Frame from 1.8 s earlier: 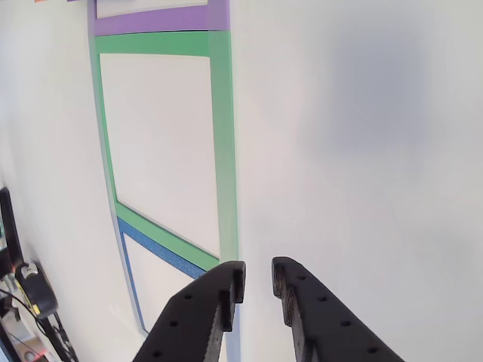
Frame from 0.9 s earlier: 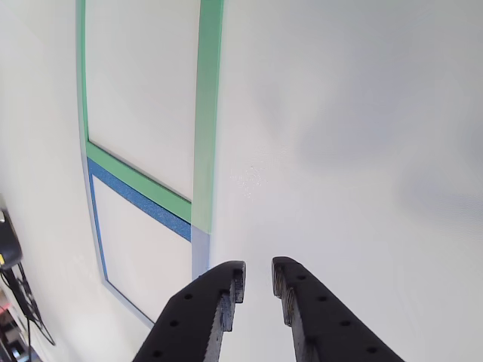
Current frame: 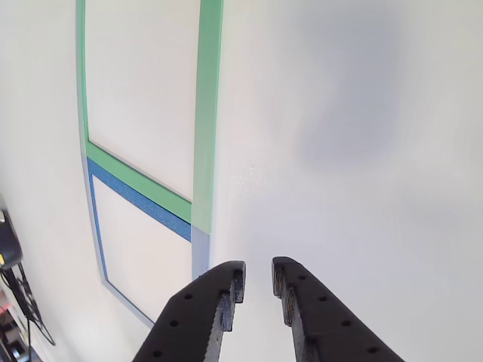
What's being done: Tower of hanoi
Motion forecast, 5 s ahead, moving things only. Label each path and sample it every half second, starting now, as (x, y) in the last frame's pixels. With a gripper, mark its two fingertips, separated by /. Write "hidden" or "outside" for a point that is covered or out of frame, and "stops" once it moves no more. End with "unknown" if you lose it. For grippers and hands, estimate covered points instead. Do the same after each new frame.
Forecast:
small blue cube: hidden hidden hidden (297, 63) (234, 116) (194, 174) (170, 235) (170, 267) (186, 280) (202, 293) (212, 289)
green cube: hidden hidden hidden (297, 82) (234, 136) (196, 196) (175, 261) (175, 296) (189, 311) (203, 326) (211, 323)
black two-finger gripper: (243, 264)/(275, 260) (243, 264)/(275, 260) (243, 265)/(275, 261) (242, 265)/(275, 261) (203, 261)/(275, 260) (150, 263)/(275, 260) (89, 268)/(275, 260) (66, 269)/(275, 260) (70, 269)/(275, 260) (74, 268)/(275, 260) (101, 265)/(275, 260)

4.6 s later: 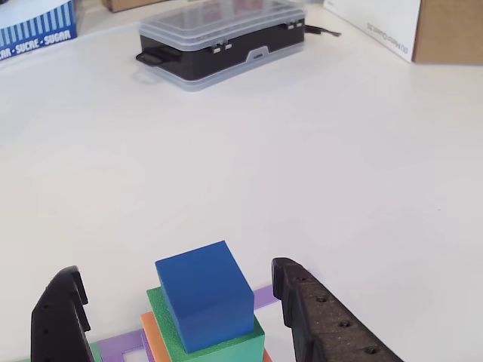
small blue cube: (205, 296) (213, 287) (221, 279) (228, 280) (234, 286) (238, 290) stops
green cube: (206, 330) (212, 321) (219, 313) (226, 313) (234, 316) (251, 277) (278, 183) (305, 88) (368, 92) (440, 121) (461, 121)
black two-finger gripper: (75, 268)/(275, 260) (108, 265)/(275, 260) (141, 261)/(275, 260) (165, 260)/(275, 260) (183, 260)/(275, 260) (193, 260)/(276, 260) stops

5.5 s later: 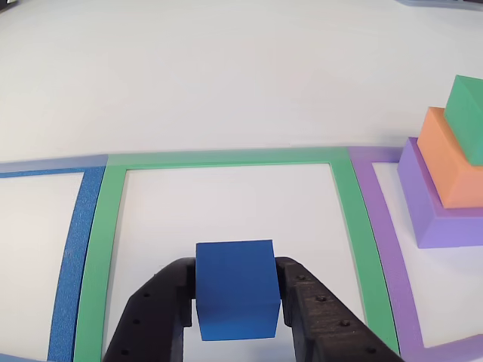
small blue cube: (238, 290) (238, 290) (235, 286) (225, 345) (161, 275) (144, 220) (94, 246) hidden hidden hidden hidden
green cube: (481, 121) (481, 118) (481, 109) (481, 185) (370, 153) (278, 117) (192, 129) (150, 220) (155, 284) (164, 282) (166, 290)
black two-finger gripper: (193, 260)/(276, 260) (193, 260)/(276, 260) (168, 260)/(275, 260) (115, 262)/(275, 260) (232, 263)/(275, 260) (234, 263)/(275, 260) (170, 261)/(275, 260) (80, 269)/(275, 260) (44, 274)/(275, 259) stops

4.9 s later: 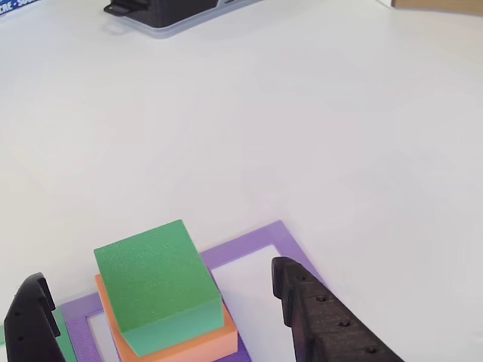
small blue cube: hidden hidden hidden hidden hidden (153, 346) (193, 237) (276, 224) (391, 298) hidden hidden
green cube: (159, 288) (195, 299) (205, 296) (216, 293) (224, 291) stops
black two-finger gripper: (40, 275)/(275, 259) (52, 272)/(275, 259) (92, 268)/(275, 259) (131, 264)/(276, 259) (163, 260)/(276, 260) stops

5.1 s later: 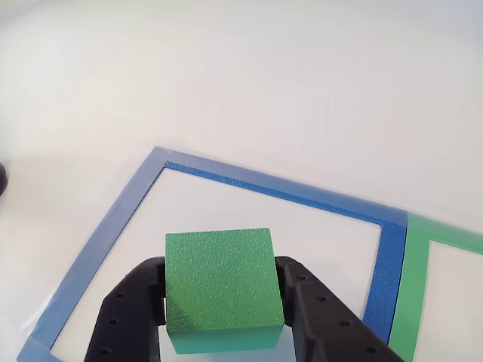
small blue cube: hidden hidden hidden hidden (310, 180) (258, 181) (218, 243) (197, 272) (187, 285) (192, 270) (210, 271)
green cube: (224, 291) (221, 301) (211, 325) (182, 278) (142, 157) (75, 178) (11, 246) hidden hidden hidden hidden
black two-finger gripper: (163, 259)/(276, 259) (120, 263)/(275, 259) (121, 263)/(275, 259) (194, 261)/(275, 259) (228, 262)/(275, 259) (160, 262)/(275, 259) (99, 264)/(275, 259) (88, 265)/(275, 259) (95, 265)/(275, 259) (134, 261)/(275, 259) (159, 261)/(275, 259)

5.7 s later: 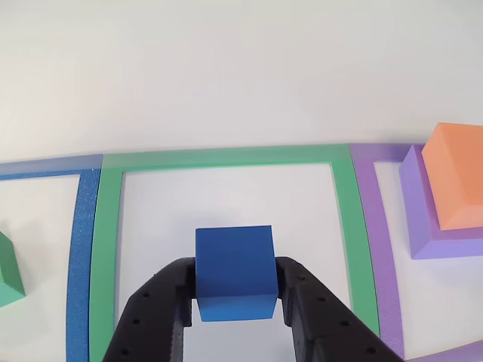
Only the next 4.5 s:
green cube: (0, 271) (98, 175) (190, 139) (201, 240) (211, 315) (219, 312) (229, 305) (238, 291) (238, 283) (238, 285)
black two-finger gripper: (193, 260)/(276, 259) (193, 260)/(276, 259) (193, 260)/(276, 259) (193, 260)/(276, 259) (193, 259)/(276, 259) (193, 259)/(276, 259) (193, 259)/(276, 259) (193, 259)/(276, 259) (177, 259)/(276, 259) (153, 259)/(275, 259)

